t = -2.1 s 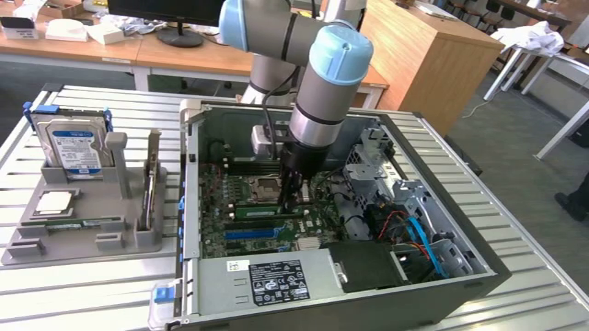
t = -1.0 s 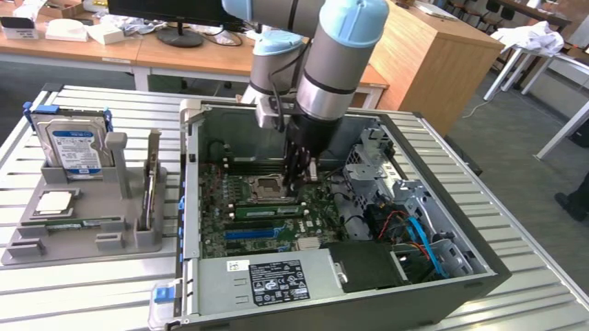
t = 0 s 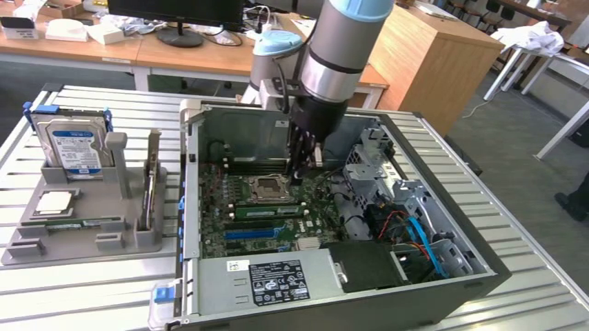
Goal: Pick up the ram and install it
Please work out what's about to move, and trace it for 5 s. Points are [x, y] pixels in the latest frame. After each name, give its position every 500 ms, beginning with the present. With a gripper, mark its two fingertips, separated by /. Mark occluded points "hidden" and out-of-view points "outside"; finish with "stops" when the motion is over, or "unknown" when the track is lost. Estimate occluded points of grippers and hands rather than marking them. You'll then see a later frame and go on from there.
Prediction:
black robot gripper: [294, 184]/[294, 181] [296, 179]/[295, 177] [297, 176]/[296, 173] [297, 174]/[296, 171] [298, 172]/[297, 169] [299, 170]/[298, 167] [299, 169]/[298, 166] [299, 168]/[298, 165] [299, 167]/[298, 164] [303, 166]/[302, 163] [310, 166]/[309, 163]

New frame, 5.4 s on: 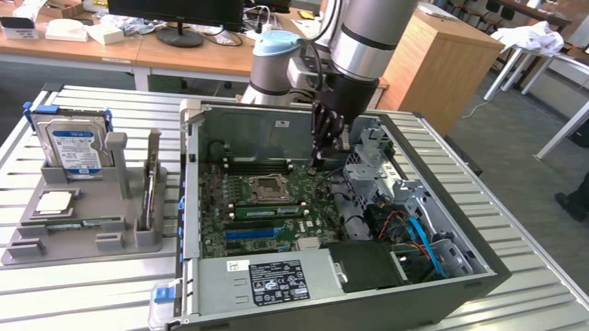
black robot gripper: [316, 165]/[315, 163] [318, 165]/[317, 163] [317, 168]/[316, 165] [315, 172]/[314, 169] [314, 176]/[313, 173] [313, 179]/[312, 176] [312, 182]/[311, 179] [311, 184]/[310, 181] [311, 186]/[310, 183] stops

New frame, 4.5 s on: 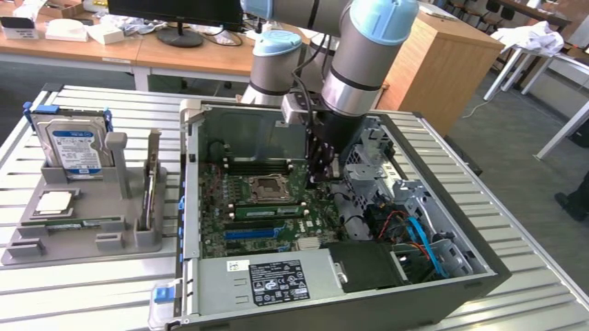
black robot gripper: [310, 188]/[309, 185] [310, 188]/[309, 185] [309, 190]/[309, 187] [308, 193]/[307, 190] [307, 195]/[307, 192] [307, 197]/[306, 195] [306, 199]/[305, 196] [305, 200]/[304, 198] stops

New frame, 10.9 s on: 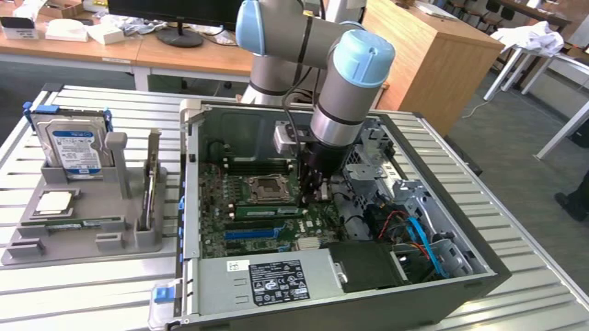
black robot gripper: [301, 209]/[300, 206] [302, 207]/[301, 205] [302, 205]/[301, 202] [304, 200]/[303, 197] [303, 200]/[302, 197] [298, 200]/[297, 197] [293, 200]/[292, 197] [285, 200]/[284, 197] [278, 200]/[277, 197] [271, 200]/[271, 197] [265, 200]/[265, 197]

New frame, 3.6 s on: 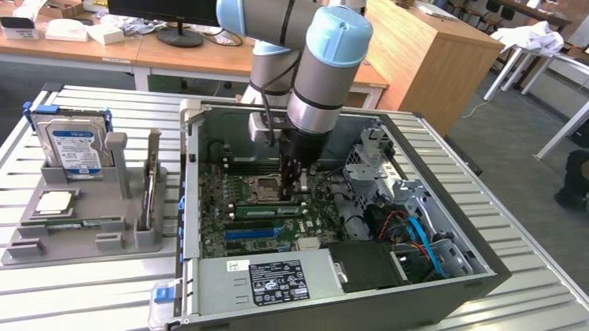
black robot gripper: [283, 200]/[283, 197] [277, 200]/[276, 197] [270, 200]/[270, 197] [263, 200]/[263, 197] [262, 200]/[262, 198] [260, 201]/[260, 198] [259, 202]/[259, 199] stops

